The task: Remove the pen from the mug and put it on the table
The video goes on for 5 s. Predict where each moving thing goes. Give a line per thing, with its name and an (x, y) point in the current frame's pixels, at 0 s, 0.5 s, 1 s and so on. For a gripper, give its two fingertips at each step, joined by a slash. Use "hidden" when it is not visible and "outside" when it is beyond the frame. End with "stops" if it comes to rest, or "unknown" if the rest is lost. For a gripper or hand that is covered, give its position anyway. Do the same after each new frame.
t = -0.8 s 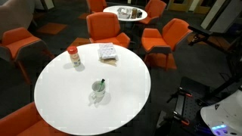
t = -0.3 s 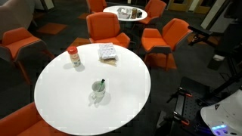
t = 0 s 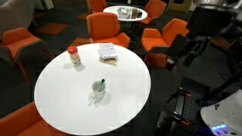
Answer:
green pen with dark cap: (100, 87) (100, 87) (100, 87) (100, 87) (100, 87) hidden hidden hidden hidden hidden (108, 77)
gripper: (184, 65)/(169, 69) (141, 70)/(123, 68) (128, 75)/(112, 70) (116, 79)/(102, 75) (104, 82)/(99, 80) (104, 83)/(97, 80) (103, 86)/(99, 84) (102, 86)/(99, 84) (101, 85)/(100, 84) (98, 84)/(96, 83) (103, 74)/(102, 73)

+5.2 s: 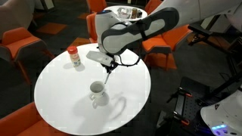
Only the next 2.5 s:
green pen with dark cap: (108, 77) (125, 85) (123, 99) (120, 106) (122, 107) (122, 107)
gripper: (109, 73)/(108, 72) (127, 81)/(125, 80) (126, 94)/(125, 93) (124, 102)/(122, 100) (129, 88)/(120, 83) (138, 74)/(124, 69)

